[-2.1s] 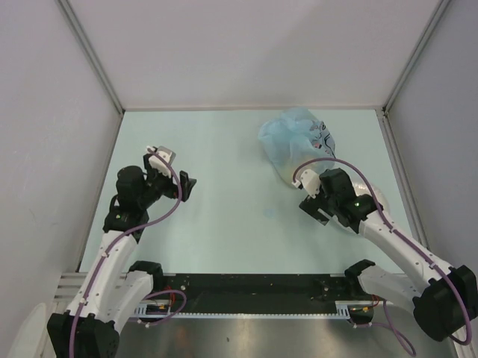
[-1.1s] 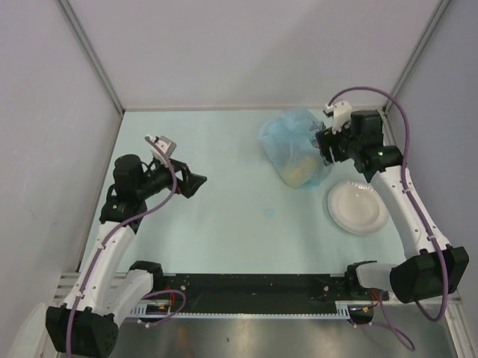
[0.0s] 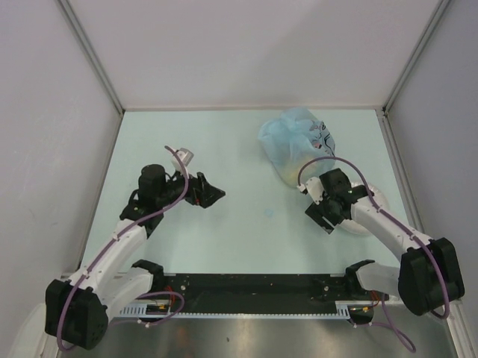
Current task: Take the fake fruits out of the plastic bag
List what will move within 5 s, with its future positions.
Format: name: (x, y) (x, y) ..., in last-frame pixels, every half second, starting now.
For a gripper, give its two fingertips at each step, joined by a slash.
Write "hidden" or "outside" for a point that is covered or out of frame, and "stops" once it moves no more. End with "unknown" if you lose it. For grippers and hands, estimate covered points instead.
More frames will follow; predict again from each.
white paper plate: (358, 207) (358, 207) (312, 217) (309, 217) (307, 217) (307, 217) (307, 217) (307, 217) (301, 217) (276, 217) (273, 220)
robot's left gripper: (208, 184)/(224, 192) (196, 178)/(213, 184) (182, 164)/(202, 169) (181, 174)/(199, 175) (244, 206)/(252, 208) (279, 202)/(284, 202) (282, 203)/(287, 202) (277, 202)/(280, 202) (281, 203)/(281, 203) (249, 208)/(249, 208) (235, 201)/(246, 204)
robot's right gripper: (326, 227)/(340, 211) (326, 225)/(339, 211) (284, 239)/(287, 227) (255, 222)/(259, 207) (311, 165)/(327, 154) (346, 161)/(366, 159) (348, 165)/(368, 165) (346, 163)/(366, 164) (348, 162)/(367, 164) (331, 161)/(349, 160) (319, 144)/(337, 140)

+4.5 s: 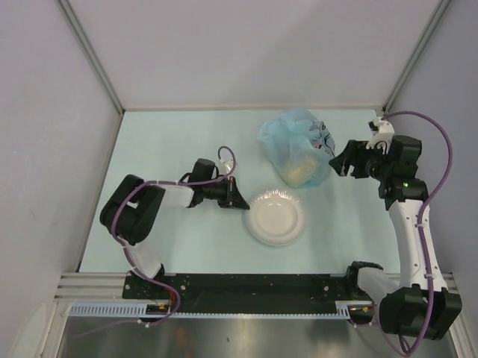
light blue plastic bag: (297, 146) (297, 146) (297, 146) (298, 147) (266, 123) (235, 113) (238, 132) (239, 136) (240, 138) (239, 128) (235, 122)
green apple: hidden hidden hidden (302, 128) (271, 110) (250, 107) (261, 130) (261, 135) (260, 140) (256, 138) hidden
red berry cluster: hidden hidden hidden hidden hidden (232, 105) (240, 129) (247, 130) (252, 130) (245, 128) (239, 125)
robot's left gripper: (249, 208)/(249, 208) (235, 201)/(246, 203) (240, 107)/(254, 113) (259, 133)/(266, 134) (235, 67)/(235, 67) (216, 73)/(223, 78) (215, 167)/(230, 179) (239, 162)/(256, 176) (241, 148)/(242, 148) (187, 89)/(187, 89) (199, 94)/(214, 102)
robot's right gripper: (331, 161)/(349, 160) (319, 144)/(337, 140) (275, 134)/(295, 119) (296, 112)/(296, 112) (284, 51)/(284, 51) (283, 85)/(283, 85) (264, 133)/(264, 133) (276, 124)/(276, 124) (281, 119)/(281, 119) (268, 79)/(268, 79) (253, 81)/(253, 81)

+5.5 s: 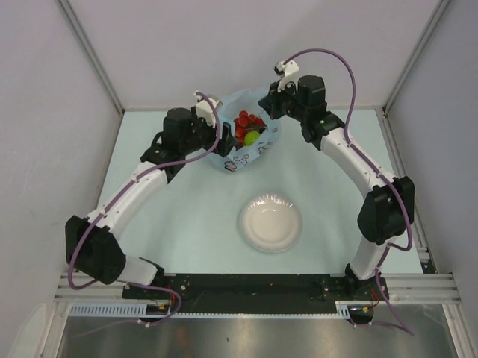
light blue plastic bag: (242, 131) (243, 134) (227, 102) (213, 121) (206, 157) (202, 158) (204, 159) (208, 155) (215, 153) stops
green apple: (252, 139) (252, 139) hidden hidden (220, 160) hidden hidden (221, 158) (220, 159) (221, 161) (242, 175)
red berry cluster: (246, 126) (248, 127) hidden hidden (205, 156) (205, 154) hidden (207, 150) stops
dark maroon round fruit: hidden (239, 148) hidden hidden (199, 171) (200, 170) stops
robot's left gripper: (218, 129)/(237, 140) (228, 130)/(235, 132) (187, 62)/(187, 62) (181, 124)/(181, 124) (186, 181)/(186, 181) (174, 175)/(174, 175) (183, 180)/(183, 180) (190, 172)/(190, 172) (191, 171)/(191, 171) stops
robot's right gripper: (260, 102)/(260, 102) (267, 101)/(267, 101) (256, 59)/(256, 59) (252, 93)/(252, 93) (235, 147)/(245, 134) (208, 168)/(209, 165) (221, 197)/(222, 195) (220, 158)/(233, 145) (216, 168)/(227, 156) (216, 159)/(225, 145) (252, 193)/(251, 173)

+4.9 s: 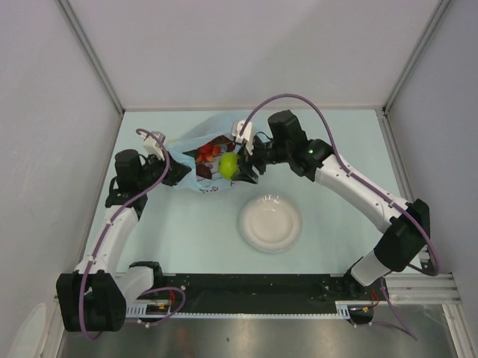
light blue plastic bag: (214, 153) (218, 151) (220, 149) (220, 149) (216, 151) (213, 153) (205, 162) (204, 163) (203, 158) stops
green apple: (230, 166) (269, 196) (287, 210) (285, 214) (277, 217) stops
dark green avocado: (190, 152) hidden hidden hidden (190, 152) hidden hidden (192, 164) (188, 162) stops
small yellow fruit: hidden hidden hidden hidden (183, 166) (183, 174) (183, 177) stops
red berry cluster: (210, 151) (209, 150) (209, 147) (209, 147) (206, 149) (209, 151) (220, 148) hidden hidden hidden (209, 160)
robot's left gripper: (190, 168)/(190, 168) (190, 164)/(190, 164) (188, 157)/(188, 157) (188, 159)/(188, 159) (188, 162)/(188, 162) (192, 180)/(192, 180) (174, 187)/(174, 187) (165, 195)/(165, 195) (166, 176)/(166, 176) (172, 170)/(172, 170) (173, 174)/(173, 174)
robot's right gripper: (233, 175)/(237, 156) (279, 213)/(269, 195) (292, 213)/(281, 198) (287, 221)/(276, 202) (262, 208)/(256, 184) (225, 170)/(227, 158) (199, 202)/(204, 193) (199, 172)/(208, 162) (188, 170)/(200, 158) (179, 164)/(191, 151) (175, 164)/(184, 153)

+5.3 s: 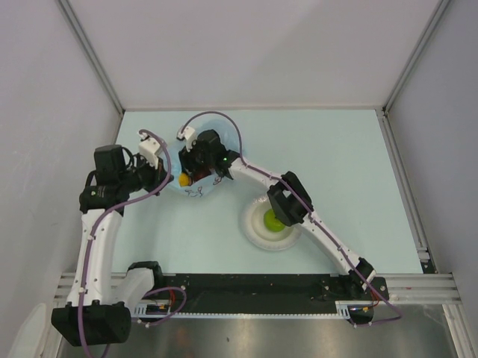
light blue plastic bag: (204, 157) (205, 158) (209, 159) (213, 161) (214, 161) (214, 161) (214, 161) (211, 162) (208, 163) stops
green apple: (275, 219) (275, 219) (275, 219) (275, 219) (275, 219) (275, 219) (275, 219) (274, 220) (272, 220) (268, 219) (264, 219)
dark green avocado: (187, 163) (187, 167) (229, 172) (271, 177) (285, 187) (290, 198) (296, 209) (295, 214) (294, 216) (289, 217) (285, 218)
robot's right gripper: (178, 169)/(186, 158) (189, 175)/(195, 165) (195, 171)/(199, 157) (263, 188)/(269, 175) (296, 190)/(307, 187) (294, 200)/(305, 199) (291, 208)/(301, 207) (287, 211)/(298, 210) (285, 215)/(301, 211) (287, 211)/(297, 209) (244, 159)/(248, 151)

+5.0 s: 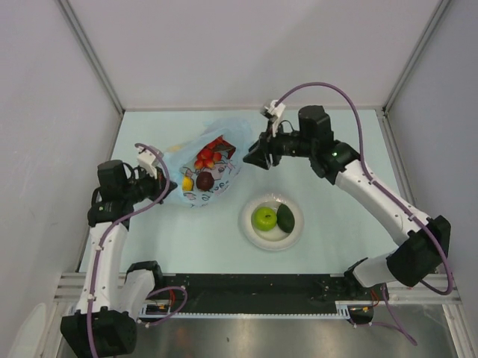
light blue plastic bag: (208, 163) (204, 165) (206, 164) (206, 166) (205, 169) (204, 168) (202, 169) (201, 170) (201, 171) (205, 170) (205, 171)
small yellow fruit: (187, 183) (185, 181) (184, 181) (183, 182) (181, 183) (180, 185) (184, 186) (195, 182) (224, 185) (261, 204) (273, 217)
red berry cluster: (211, 153) (209, 156) (210, 153) (211, 151) hidden (219, 159) (214, 160) hidden (204, 159) stops
robot's left gripper: (176, 184)/(176, 184) (164, 200)/(164, 200) (164, 198)/(164, 198) (159, 200)/(159, 200) (160, 204)/(160, 204) (159, 207)/(159, 207) (160, 208)/(160, 208) (163, 198)/(163, 198) (168, 189)/(168, 189) (172, 185)/(172, 185) (173, 186)/(173, 186)
robot's right gripper: (244, 159)/(248, 151) (201, 180)/(204, 174) (191, 177)/(195, 172) (205, 208)/(208, 203) (180, 187)/(187, 178) (170, 189)/(184, 177) (175, 186)/(182, 179) (185, 172)/(191, 162) (229, 199)/(229, 185) (262, 221)/(259, 207) (280, 233)/(273, 219)

